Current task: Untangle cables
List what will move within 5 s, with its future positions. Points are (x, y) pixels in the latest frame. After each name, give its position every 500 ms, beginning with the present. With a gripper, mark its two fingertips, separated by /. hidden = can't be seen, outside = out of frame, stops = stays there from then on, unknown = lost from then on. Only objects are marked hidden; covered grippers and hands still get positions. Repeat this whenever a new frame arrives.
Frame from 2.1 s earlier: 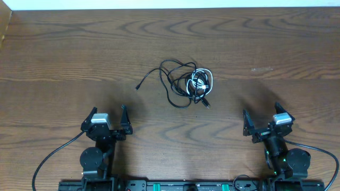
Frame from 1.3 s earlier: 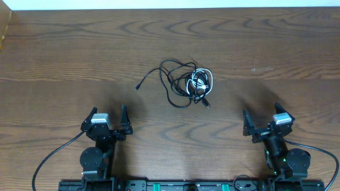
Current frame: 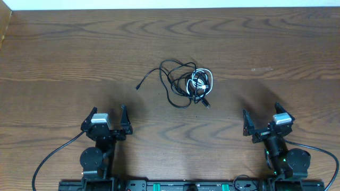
robot's left gripper: (98, 108)/(125, 108) (98, 109)/(126, 108) (101, 111)/(127, 110) (93, 91)/(122, 89) (98, 75)/(128, 73) (125, 59)/(153, 61) (149, 65)/(171, 67) (178, 76)/(198, 79) (185, 79)/(204, 82) (195, 81)/(196, 81) (196, 68)/(197, 68)
robot's right gripper: (245, 110)/(273, 103) (245, 110)/(274, 103) (243, 111)/(271, 105) (243, 101)/(271, 93) (242, 92)/(269, 86) (246, 78)/(270, 76) (244, 77)/(267, 78) (244, 77)/(268, 78) (244, 77)/(268, 78) (245, 76)/(268, 77) (237, 75)/(258, 76)

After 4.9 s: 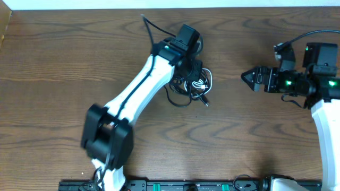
short black cable: (181, 80) (182, 77) (183, 77) (179, 73) (189, 60) (212, 65) (217, 67) (216, 67) (215, 68) (217, 63) (219, 60)
long black cable: (184, 85) (179, 87) (178, 88) (175, 85) (187, 78) (211, 85) (217, 90) (217, 93) (218, 96) (219, 96) (222, 96)
white cable: (199, 82) (188, 88) (189, 88) (186, 90) (194, 85) (208, 81) (209, 81) (207, 81) (206, 82) (210, 82) (215, 81)
robot's left gripper: (195, 75)/(196, 75) (198, 62)/(199, 62) (200, 62)/(201, 62) (179, 55)/(180, 54) (157, 59)/(158, 59) (171, 60)/(174, 60) (183, 65)/(195, 68) (189, 70)/(200, 72) (191, 68)/(203, 69) (198, 69)/(209, 72) (198, 60)/(209, 63)
robot's right gripper: (241, 75)/(263, 77) (213, 71)/(229, 71) (189, 82)/(201, 84) (193, 87)/(193, 87) (205, 68)/(205, 68) (215, 52)/(215, 52) (214, 57)/(214, 57) (215, 49)/(215, 49) (214, 40)/(214, 40) (218, 31)/(218, 31) (228, 18)/(228, 18)

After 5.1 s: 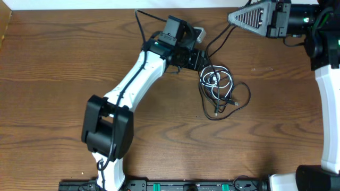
short black cable: (219, 59) (219, 57) (217, 50) (214, 47) (217, 44) (240, 49) (281, 66) (285, 82) (289, 99) (291, 101) (292, 100)
long black cable: (222, 96) (223, 96) (217, 95) (196, 95) stops
white cable: (216, 81) (217, 79) (204, 77) (174, 85) stops
robot's left gripper: (199, 60)/(211, 63) (205, 63)/(206, 63) (187, 44)/(188, 44) (186, 44)/(187, 44) (191, 39)/(192, 39) (234, 40)/(235, 41) (272, 78)/(282, 81) (235, 73)/(257, 80) (171, 55)/(198, 61) (164, 54)/(190, 58) (164, 54)/(190, 58)
robot's right gripper: (229, 19)/(229, 19) (230, 21)/(230, 21) (242, 12)/(242, 12) (247, 25)/(248, 26) (238, 33)/(238, 33) (239, 39)/(239, 39) (299, 46)/(299, 46) (302, 57)/(303, 58) (282, 73)/(293, 80) (268, 77)/(282, 85) (280, 72)/(294, 83)

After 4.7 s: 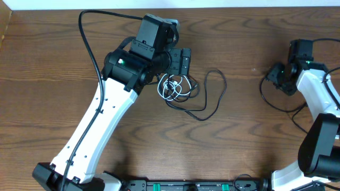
short black cable: (291, 101) (292, 100) (295, 98) (299, 97) (301, 95) (297, 92) (294, 89) (312, 67) (323, 78) (323, 85) (318, 81)
robot's right gripper: (269, 76)/(283, 85) (287, 73)/(300, 85) (312, 68)/(323, 78) (334, 38)/outside (296, 59)/(320, 62) (292, 72)/(311, 75) (301, 75)/(301, 75) outside outside outside outside

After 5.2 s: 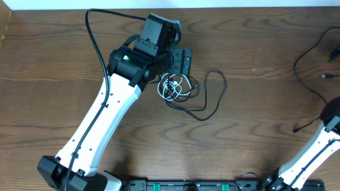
short black cable: (317, 77) (317, 78) (317, 79) (317, 79) (320, 72) (327, 55) hidden hidden (338, 38) (338, 41) (336, 47)
robot's right gripper: (330, 61)/outside (304, 89)/(327, 103) (312, 86)/(332, 101) (323, 81)/outside (315, 107)/(332, 118) outside outside outside outside outside outside

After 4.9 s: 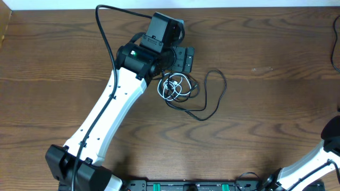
long black cable: (195, 95) (195, 95) (195, 95) (195, 95) (195, 95) (195, 92) (195, 77) (195, 69) (197, 71) (192, 70) (181, 75)
white cable: (174, 86) (174, 86) (174, 86) (173, 86) (173, 86) (175, 80) (189, 64) (198, 57) (200, 59) (193, 58) (190, 63)
robot's left gripper: (167, 53)/(192, 58) (142, 53)/(168, 55) (95, 66)/(119, 57) (81, 69)/(104, 56) (83, 70)/(106, 58) (93, 70)/(114, 59) (139, 61)/(158, 60) (163, 56)/(179, 60) (185, 61)/(196, 65) (184, 53)/(185, 54) (177, 40)/(177, 40)
robot's right gripper: outside (301, 21)/(322, 31) (215, 45)/(233, 45) (168, 79)/(180, 76) (162, 89)/(169, 88) (168, 89)/(168, 89) (196, 56)/(196, 56) (198, 62)/(198, 62) (199, 63)/(199, 63) (207, 70)/(207, 70) (215, 84)/(215, 84)

